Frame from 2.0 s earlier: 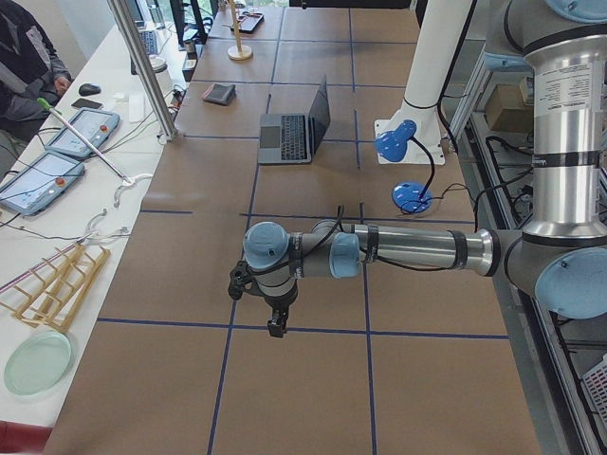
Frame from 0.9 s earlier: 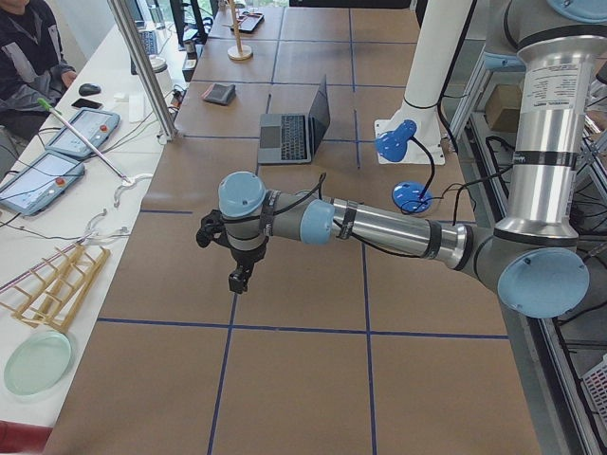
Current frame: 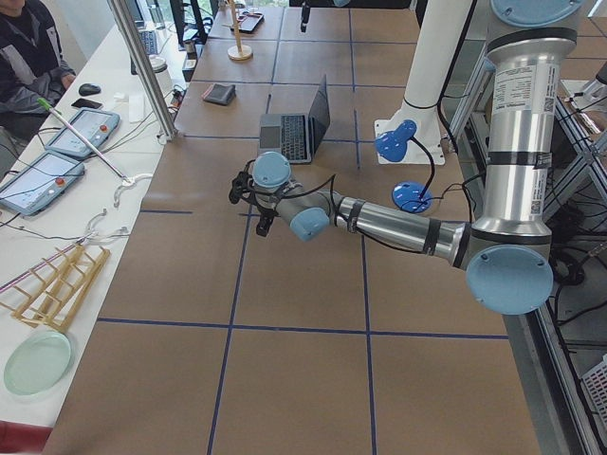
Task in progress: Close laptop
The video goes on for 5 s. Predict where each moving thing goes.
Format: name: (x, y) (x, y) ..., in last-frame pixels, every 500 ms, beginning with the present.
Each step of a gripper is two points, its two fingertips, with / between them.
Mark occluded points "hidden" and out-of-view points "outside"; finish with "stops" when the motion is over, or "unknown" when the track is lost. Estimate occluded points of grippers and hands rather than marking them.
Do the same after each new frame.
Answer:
robot's left gripper: (265, 231)/(275, 207) (306, 185)/(308, 172) (334, 152)/(334, 151) (349, 137)/(349, 137) (344, 129)/(344, 128) (336, 125)/(336, 125) (327, 123)/(327, 123) (321, 122)/(321, 122) (309, 124)/(309, 124) (298, 125)/(298, 125) (287, 132)/(287, 132)
robot's right gripper: (303, 29)/(302, 27) (316, 43)/(315, 43) (328, 64)/(328, 64) (333, 72)/(333, 72) (331, 75)/(331, 75) (329, 76)/(329, 76) (323, 76)/(323, 76) (313, 73)/(313, 73) (300, 75)/(300, 75) (287, 81)/(287, 81) (276, 87)/(276, 87)

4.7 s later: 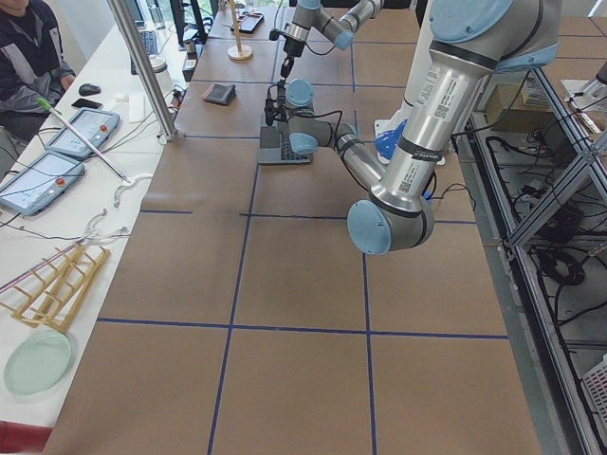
robot's left gripper: (293, 128)/(293, 128) (282, 138)/(282, 138) (272, 151)/(272, 150) (268, 158)/(268, 158) (261, 171)/(261, 159) (247, 195)/(255, 176) (240, 260)/(254, 235) (279, 322)/(285, 289) (290, 328)/(294, 294) stops
robot's right gripper: (281, 84)/(281, 84) (274, 90)/(274, 90) (269, 101)/(269, 101) (267, 105)/(267, 105) (262, 89)/(267, 82) (266, 51)/(268, 42) (282, 17)/(280, 9) (302, 8)/(299, 0) (302, 3)/outside stops

